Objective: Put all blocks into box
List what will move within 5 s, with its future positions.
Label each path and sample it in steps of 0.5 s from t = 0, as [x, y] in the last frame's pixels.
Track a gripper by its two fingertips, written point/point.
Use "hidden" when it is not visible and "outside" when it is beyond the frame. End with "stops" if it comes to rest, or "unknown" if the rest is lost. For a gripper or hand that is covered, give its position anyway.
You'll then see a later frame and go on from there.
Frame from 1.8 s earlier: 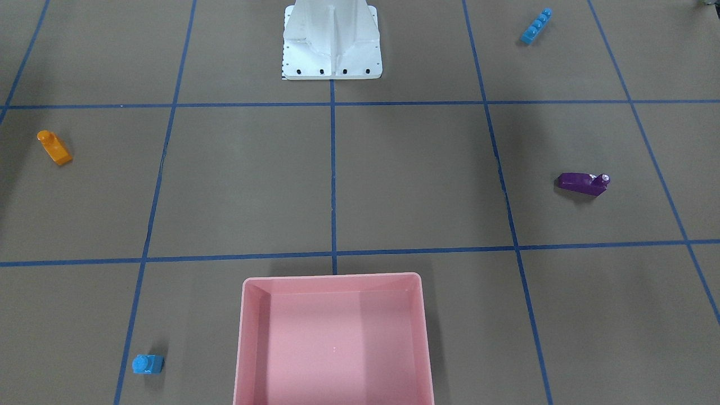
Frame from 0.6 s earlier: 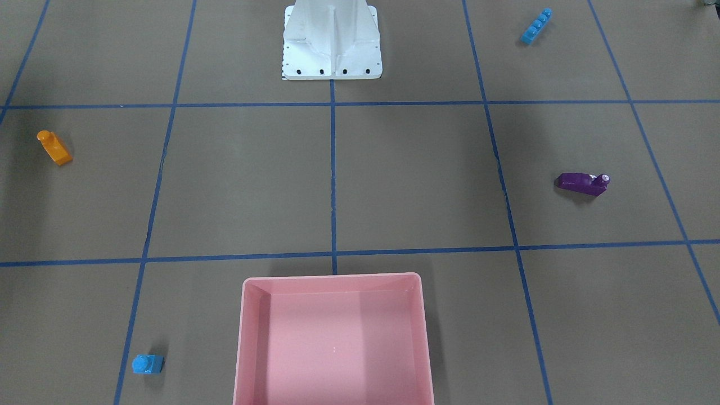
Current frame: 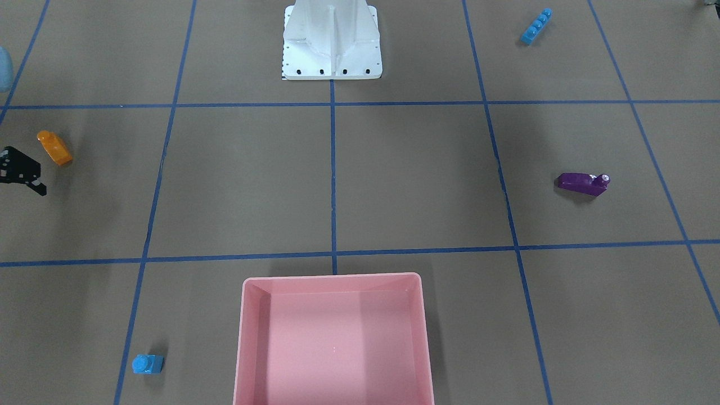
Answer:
orange block: [54, 147] [54, 147] [54, 147] [54, 147] [54, 147] [47, 147] [38, 147] [54, 171] [73, 198] [96, 226] [141, 264]
robot's left gripper: outside outside outside outside outside outside outside/[676, 153] [711, 149]/[675, 153] [693, 148]/[667, 166] [650, 155]/[636, 180] [614, 160]/[604, 187]
robot's right gripper: [44, 194]/outside [70, 162]/[27, 178] [72, 143]/[32, 159] [68, 138]/[30, 153] [64, 143]/[46, 151] [63, 136]/[49, 142] [45, 137]/[31, 143] [43, 164]/[27, 169] [70, 183]/[52, 187] [102, 216]/[82, 218] [137, 249]/[116, 249]

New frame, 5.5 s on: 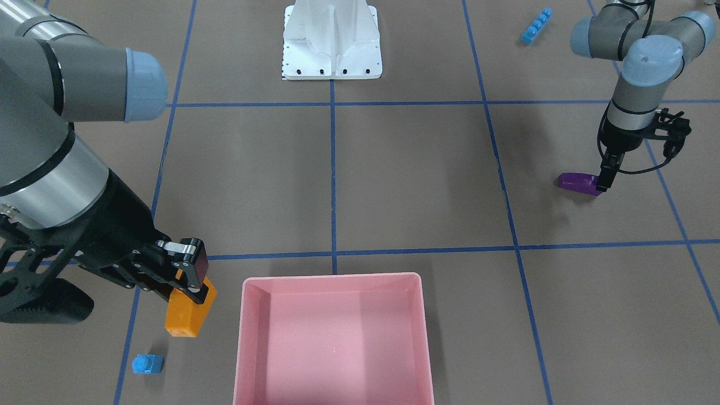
orange block: [190, 306] [214, 340] [237, 365] [257, 367] [274, 357] [291, 346] [302, 340] [305, 337] stops
purple block: [583, 182] [583, 182] [581, 181] [575, 179] [571, 188] [567, 196] [538, 215] [480, 245] [422, 278] [370, 317] [364, 336]
robot's left gripper: [611, 163]/[601, 190] [607, 166]/[597, 193] [599, 174]/[592, 194] [587, 173]/[582, 182] [581, 172]/[575, 182] [583, 190]/[576, 201] [570, 212]/[563, 223] [518, 227]/[511, 240] [437, 281]/[429, 296] [391, 315]/[382, 331] [385, 323]/[376, 337]
robot's right gripper: [204, 298]/[181, 298] [237, 338]/[213, 338] [250, 353]/[226, 354] [272, 357]/[248, 358] [303, 359]/[281, 360] [310, 343]/[291, 344] [316, 327]/[288, 328] [311, 331]/[256, 330] [237, 339]/[174, 344] [176, 354]/[116, 363] [165, 348]/[110, 357]

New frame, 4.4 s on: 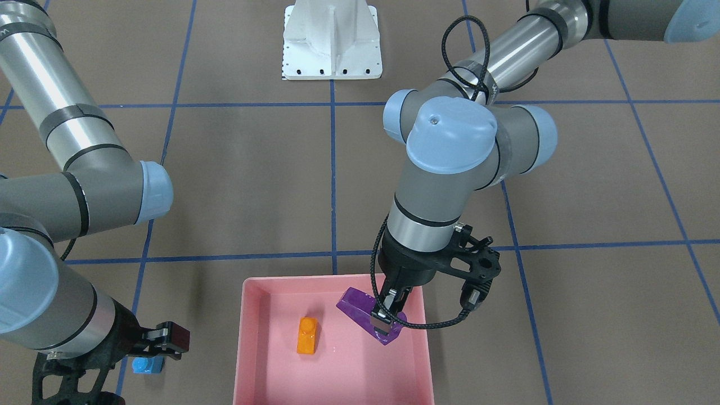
purple block: [371, 315] [365, 333] [359, 352] [355, 361] stops
small blue block: [147, 364] [147, 364] [147, 364] [147, 364] [147, 364] [147, 365] [141, 374] [151, 368] [170, 351] [228, 340] [253, 357]
robot's left gripper: [392, 313]/[384, 329] [385, 322]/[377, 337] [384, 324]/[373, 341] [386, 310]/[361, 342] [383, 298]/[352, 332] [406, 254]/[371, 285] [494, 175]/[459, 196] [557, 139]/[521, 157] [590, 111]/[549, 123] [600, 90]/[559, 96] [596, 67]/[558, 67]
robot's right gripper: [181, 354]/[120, 363] [165, 349]/[110, 358] [169, 345]/[117, 353] [165, 353]/[113, 362] [163, 361]/[124, 368] [157, 363]/[134, 367] [152, 370]/[133, 374] [151, 370]/[130, 375] [181, 347]/[158, 351] [240, 336]/[218, 336] [298, 347]/[278, 346]

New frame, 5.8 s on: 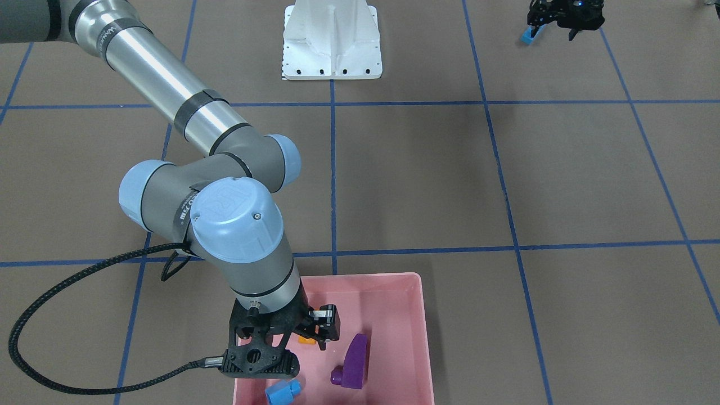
long blue four-stud block: [537, 26] [537, 26] [537, 26] [537, 26] [537, 26] [537, 26] [537, 26] [538, 26] [540, 28] [529, 24] [511, 19]
robot's left gripper: [568, 40]/[533, 37] [551, 38]/[518, 33] [554, 41]/[522, 35] [553, 37]/[522, 30] [554, 38]/[524, 31] [555, 38]/[525, 31] [556, 38]/[526, 32] [552, 36]/[526, 30] [543, 36]/[530, 33] [538, 35]/[529, 33] [522, 26]/[513, 24]
robot's right gripper: [320, 345]/[276, 345] [321, 328]/[264, 326] [268, 270]/[210, 269] [220, 215]/[160, 216] [192, 205]/[130, 207] [170, 199]/[106, 203] [107, 187]/[41, 193] [35, 181]/outside [14, 177]/outside [1, 177]/outside outside

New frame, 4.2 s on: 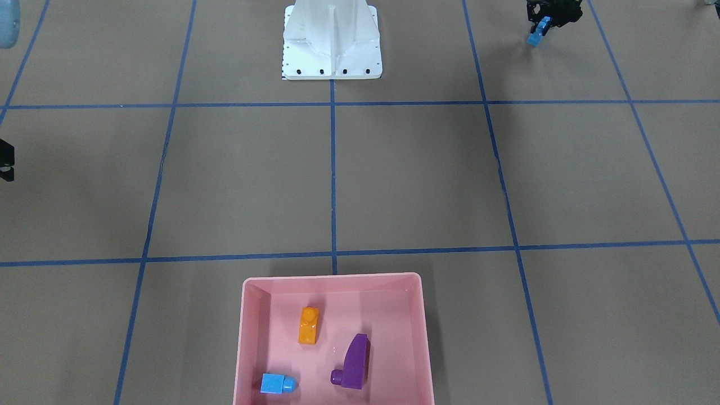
long blue four-stud block: [541, 28] [523, 22] [505, 17] [484, 13] [456, 14] [445, 44] [438, 79] [426, 120] [411, 165] [400, 264] [389, 365]
robot's left gripper: [540, 36]/[531, 33] [534, 33]/[525, 31] [515, 23]/[506, 21] [488, 19]/[480, 17] [464, 23]/[457, 19] [452, 41]/[445, 38] [451, 85]/[444, 82] [450, 117]/[443, 115] [434, 171]/[428, 170] [427, 250]/[421, 253] [422, 361]/[417, 373]
robot's right gripper: [11, 177]/outside outside outside outside outside outside outside outside outside outside outside

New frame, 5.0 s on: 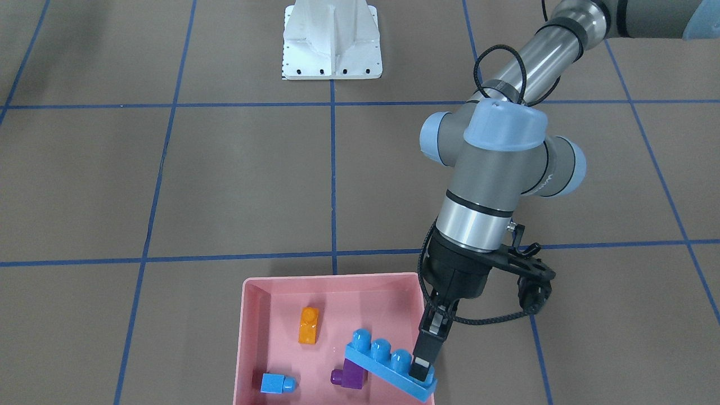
long blue four-stud block: [389, 364] [402, 394] [382, 377] [379, 382] [381, 394] stops
robot's left gripper: [422, 360]/[417, 372] [446, 403]/outside [402, 370]/[397, 382] [406, 348]/[388, 381] [405, 349]/[384, 383] [402, 348]/[380, 382] [400, 346]/[378, 379] [395, 343]/[372, 375] [399, 340]/[378, 371] [414, 312]/[392, 347] [479, 279]/[448, 309]

